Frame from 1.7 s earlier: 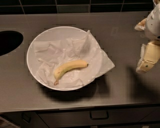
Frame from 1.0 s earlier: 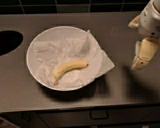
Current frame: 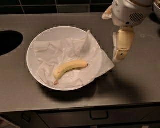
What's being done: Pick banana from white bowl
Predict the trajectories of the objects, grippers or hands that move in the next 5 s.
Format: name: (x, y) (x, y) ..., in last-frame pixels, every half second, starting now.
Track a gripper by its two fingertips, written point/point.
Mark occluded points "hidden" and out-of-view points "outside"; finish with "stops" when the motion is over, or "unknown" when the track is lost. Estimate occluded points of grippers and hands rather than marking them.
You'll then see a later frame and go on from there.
robot gripper: (116, 61)/(104, 18) (102, 63)/(88, 25) (94, 66)/(79, 31) (88, 68)/(74, 36) (84, 69)/(70, 37) (79, 70)/(67, 43) (76, 70)/(66, 47) (77, 71)/(68, 51) (78, 72)/(70, 54) (79, 74)/(72, 57) (78, 73)/(72, 58)

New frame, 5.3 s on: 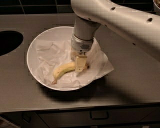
robot gripper: (78, 72)/(73, 59) (76, 71)/(71, 55) (75, 71)/(70, 54) (75, 71)/(70, 55) (76, 71)/(71, 56) (76, 71)/(72, 57) (76, 72)/(72, 58) (77, 73)/(73, 59) (77, 73)/(73, 61) (76, 71)/(74, 62) (76, 71)/(74, 63)

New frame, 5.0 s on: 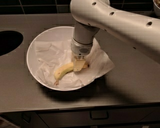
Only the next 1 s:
yellow banana: (70, 68) (68, 65) (66, 63)
robot gripper: (76, 71)/(74, 63) (76, 67)/(73, 58) (75, 63)/(72, 54)

